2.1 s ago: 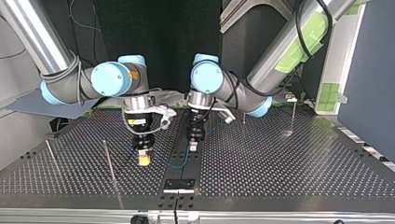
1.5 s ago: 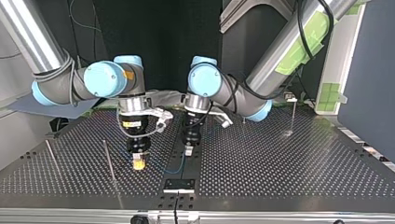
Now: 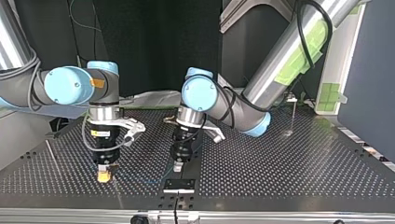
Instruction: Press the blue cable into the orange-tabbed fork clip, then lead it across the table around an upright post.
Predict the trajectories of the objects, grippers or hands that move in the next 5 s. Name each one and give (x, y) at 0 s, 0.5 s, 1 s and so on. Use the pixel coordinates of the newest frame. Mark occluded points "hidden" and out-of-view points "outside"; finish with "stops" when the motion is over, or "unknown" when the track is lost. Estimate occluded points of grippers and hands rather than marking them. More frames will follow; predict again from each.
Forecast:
blue cable: (187, 155) (184, 157) (180, 157) (177, 157) (173, 156) (170, 154) (169, 150) (170, 144) stops
robot's left gripper: (178, 170) (174, 175) (169, 175) (161, 174) (155, 173) (153, 170) (149, 162) (150, 157) stops
robot's right gripper: (107, 173) (99, 174) (90, 175) (80, 176) (68, 176) (57, 174) (60, 168) (74, 156) (92, 140) (102, 130) (107, 122)

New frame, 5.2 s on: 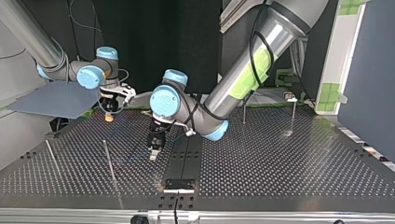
robot's right gripper: (111, 116) (116, 110) (122, 103) (124, 97) (126, 91) (125, 86) (124, 82) (123, 78) (123, 74) (123, 69) (121, 77)

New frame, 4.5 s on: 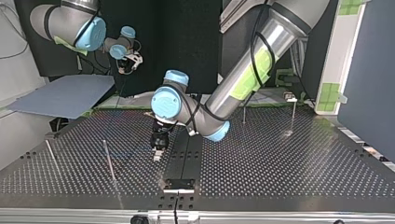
blue cable: (160, 147) (160, 145) (159, 142) (158, 137) stops
robot's left gripper: (156, 155) (157, 152) (154, 145) (146, 138) (131, 136) (115, 134) (118, 135) (117, 134) (118, 132) (126, 133) (133, 137)
robot's right gripper: (123, 69) (121, 77) stops

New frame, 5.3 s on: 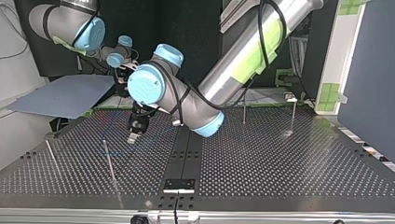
robot's left gripper: (133, 137) (136, 137) (137, 125) (146, 129) (151, 129) (159, 121) (170, 110) (187, 111) (202, 111) (207, 102) (211, 92)

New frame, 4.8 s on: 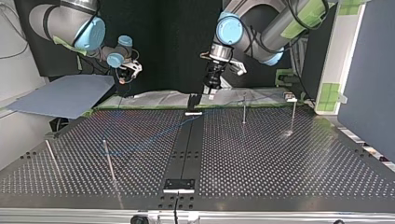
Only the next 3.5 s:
robot's left gripper: (209, 96) (213, 85) (218, 75) stops

